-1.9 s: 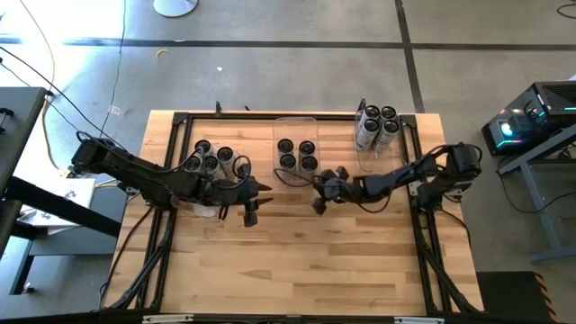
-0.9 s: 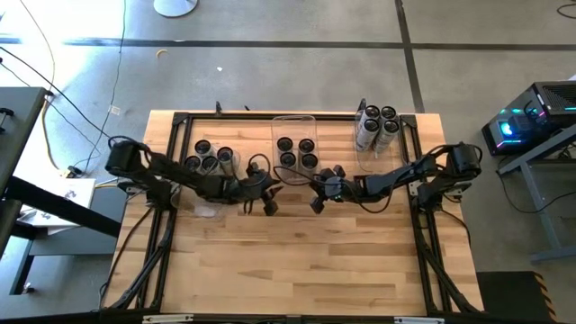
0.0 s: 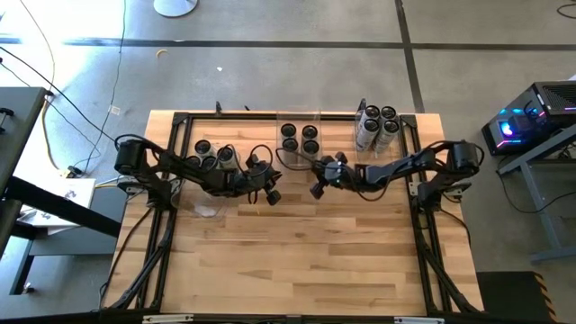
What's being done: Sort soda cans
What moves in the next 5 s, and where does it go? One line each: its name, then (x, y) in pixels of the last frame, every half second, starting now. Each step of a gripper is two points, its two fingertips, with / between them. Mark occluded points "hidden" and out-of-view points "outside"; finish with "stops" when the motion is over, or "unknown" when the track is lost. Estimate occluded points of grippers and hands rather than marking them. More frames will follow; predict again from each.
clear plastic bin: (377, 147) (377, 147) (377, 147) (377, 147) (376, 148) (363, 173) (350, 198) (340, 214) (336, 218) (331, 222) (337, 211)
silver can with black top: (367, 122) (367, 122) (367, 122) (367, 122) (366, 124) (352, 150) (338, 177) (327, 194) (321, 198) (315, 202) (317, 198)
silver can with black top: (383, 123) (383, 123) (383, 123) (383, 123) (383, 125) (369, 150) (355, 176) (344, 192) (338, 196) (332, 199) (330, 190)
silver can with black top: (366, 135) (366, 135) (366, 135) (366, 135) (365, 136) (352, 164) (339, 193) (329, 211) (323, 215) (318, 220) (325, 212)
silver can with black top: (385, 137) (385, 137) (385, 137) (385, 137) (384, 139) (372, 165) (359, 191) (350, 209) (344, 212) (338, 216) (340, 203)
robot's left gripper: (280, 172)/(281, 174) (278, 184)/(279, 185) (278, 193)/(279, 195) (278, 194)/(278, 195) (278, 194)/(278, 196) (278, 197)/(278, 199) (277, 207)/(278, 209) (272, 221)/(272, 223) (269, 226)/(270, 228) stops
robot's right gripper: (311, 169)/(311, 169) (319, 178)/(319, 178) (362, 167)/(363, 166) (358, 176)/(365, 166) (358, 176)/(359, 174) (355, 206)/(355, 206) (341, 247)/(341, 246) (325, 267)/(326, 265) (329, 271)/(330, 261) (302, 281)/(303, 275) (323, 271)/(323, 271)

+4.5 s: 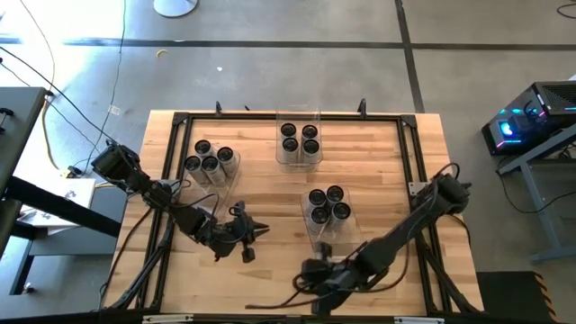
clear plastic bin: (298, 140) (298, 140) (298, 140) (296, 140) (291, 140) (287, 140) (284, 140) stops
clear plastic bin: (331, 222) (337, 211) (343, 200) (347, 189) (349, 180) (346, 167) (338, 157) (334, 153) (332, 152) stops
silver can with black top: (289, 140) (289, 140) (289, 140) (287, 139) (281, 139) (276, 139) (272, 139) stops
silver can with black top: (309, 141) (309, 141) (309, 141) (306, 141) (300, 142) (296, 143) (291, 144) stops
silver can with black top: (290, 151) (290, 151) (290, 151) (287, 151) (280, 151) (275, 151) (270, 151) stops
silver can with black top: (310, 153) (310, 153) (310, 153) (307, 153) (300, 154) (294, 154) (288, 156) stops
silver can with black top: (315, 202) (317, 198) (319, 194) (322, 190) (327, 187) (330, 184) (329, 178) (328, 174) (330, 173) (331, 171) (332, 168)
silver can with black top: (332, 199) (330, 190) (329, 182) (327, 175) (324, 172) (321, 170) (317, 167) (314, 165) stops
silver can with black top: (318, 220) (325, 212) (332, 204) (339, 196) (344, 187) (345, 179) (341, 168) (338, 163) (337, 160) (337, 158) (335, 155)
silver can with black top: (338, 216) (340, 203) (343, 190) (343, 178) (340, 170) (336, 163) (328, 157) (324, 153) (323, 152) stops
robot's left gripper: (269, 227)/(269, 229) (268, 230)/(268, 232) (268, 228)/(269, 230) (273, 232)/(273, 234) (275, 231)/(276, 233) (279, 227)/(279, 229) (291, 217)/(291, 219) (290, 214)/(290, 216) (288, 213)/(287, 216) stops
robot's right gripper: (302, 281)/(303, 275) (323, 271)/(323, 271) (360, 239)/(360, 239) (378, 217)/(378, 217) (383, 194)/(383, 194) (377, 176)/(377, 176) (366, 166)/(366, 166) (366, 157)/(366, 157) (365, 164)/(365, 164) (359, 162)/(359, 162) (360, 141)/(360, 141)

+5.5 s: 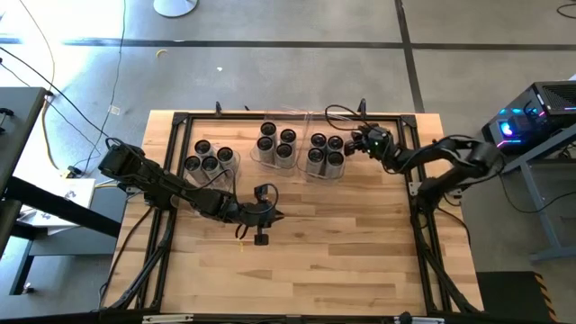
clear plastic bin: (209, 184) (209, 184) (209, 184) (209, 184) (214, 188) (226, 198) (231, 206) (231, 209) (231, 210) (233, 210) (240, 209)
silver can with black top: (208, 155) (208, 155) (208, 155) (208, 155) (206, 163) (208, 178) (211, 185) (212, 188) (212, 188) (213, 188) (220, 187)
silver can with black top: (229, 162) (229, 162) (229, 162) (229, 162) (229, 165) (231, 171) (234, 176) (236, 181) (236, 182) (237, 182) (245, 181)
silver can with black top: (214, 171) (214, 171) (214, 171) (214, 171) (216, 176) (224, 186) (229, 193) (229, 196) (229, 197) (230, 197) (237, 196)
silver can with black top: (198, 171) (198, 171) (198, 171) (198, 171) (200, 180) (209, 196) (215, 204) (214, 207) (214, 208) (216, 208) (223, 206)
robot's left gripper: (283, 215)/(283, 217) (278, 210)/(278, 212) (219, 188)/(220, 190) (195, 208)/(196, 220) (210, 220)/(211, 225) (249, 229)/(249, 230) (253, 238)/(256, 245) (248, 234)/(250, 241) (255, 232)/(252, 244) (210, 242)/(204, 254) (218, 237)/(212, 247)
robot's right gripper: (351, 134)/(351, 134) (357, 116)/(357, 116) (336, 134)/(336, 134) (322, 171)/(322, 171) (320, 173)/(320, 173) (318, 178)/(318, 178) (317, 182)/(317, 182) (318, 191)/(318, 191) (318, 194)/(318, 194) (319, 189)/(319, 189) (319, 199)/(319, 199)

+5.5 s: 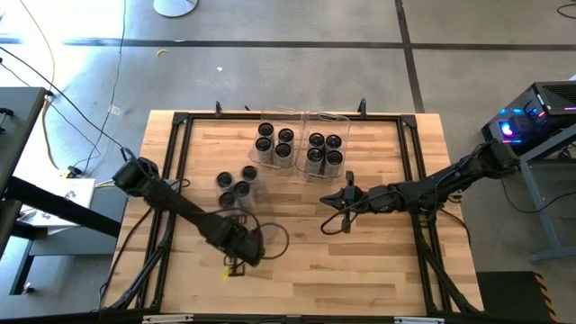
clear plastic bin: (248, 208) (269, 205) (256, 214) (259, 217) (262, 220) (262, 227) (264, 225) (268, 217) (271, 210) (272, 201) (273, 195)
silver can with black top: (228, 186) (251, 184) (230, 201) (233, 202) (235, 203) (238, 210) (239, 211) (241, 210) (242, 209) (245, 204) (248, 202)
silver can with black top: (252, 180) (275, 178) (252, 187) (255, 189) (257, 192) (263, 199) (263, 197) (261, 193) (258, 189) (253, 182) (250, 178)
silver can with black top: (245, 195) (268, 193) (249, 204) (252, 207) (255, 209) (259, 217) (260, 215) (262, 210) (262, 204) (263, 194) (264, 188)
silver can with black top: (230, 205) (254, 203) (238, 220) (240, 221) (243, 223) (247, 229) (249, 228) (255, 225) (258, 221) (265, 214) (276, 206)
robot's left gripper: (244, 247)/(243, 248) (264, 245)/(264, 245) (264, 257)/(264, 257) (272, 248)/(276, 253) (276, 256)/(276, 267) (249, 261)/(244, 272) (249, 254)/(244, 262) (260, 257)/(260, 258) (269, 250)/(270, 250) (275, 243)/(275, 243) (266, 239)/(266, 250)

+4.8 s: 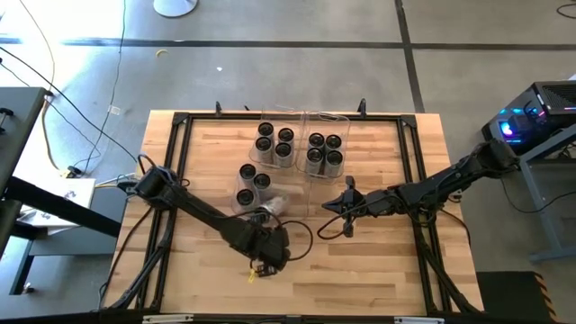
silver can with black top: (269, 211) (284, 201) stops
robot's left gripper: (272, 240)/(273, 247) (262, 240)/(263, 252) (238, 224)/(244, 235) (217, 221)/(222, 228) stops
robot's right gripper: (322, 206)/(322, 206) (322, 206)/(322, 206) (299, 211)/(298, 201) (285, 207)/(280, 191) (290, 206)/(284, 191) (289, 208)/(284, 194) (288, 204)/(284, 192) (285, 204)/(281, 188) (284, 206)/(282, 192) (283, 207)/(280, 193) (291, 205)/(286, 191)

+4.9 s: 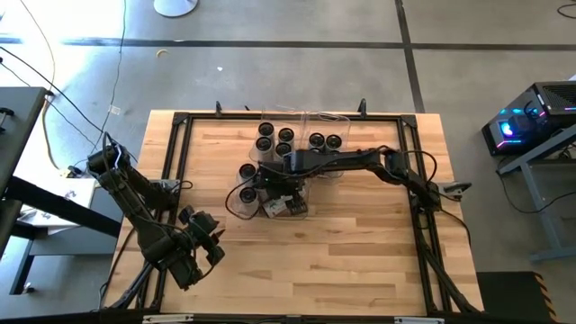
silver can with black top: (283, 203) (283, 203) (283, 202) (284, 201) (285, 198) (286, 186) (312, 184) (318, 211) (319, 213) (313, 206) (311, 204)
robot's left gripper: (220, 222)/(225, 229) (220, 223)/(225, 229) (220, 223)/(225, 229) (220, 223)/(225, 229) (220, 223)/(225, 229) (220, 222)/(225, 229) (229, 215)/(234, 223) (275, 211)/(279, 220) (300, 197)/(308, 218) (300, 193)/(306, 217) (312, 191)/(318, 215)
robot's right gripper: (290, 204)/(286, 189) (290, 208)/(285, 194) (288, 208)/(283, 194) (287, 206)/(284, 195) (292, 203)/(288, 192) (296, 193)/(292, 181) (324, 191)/(324, 177) (327, 222)/(328, 208) (321, 223)/(323, 210) (318, 216)/(321, 203) (317, 216)/(319, 204)

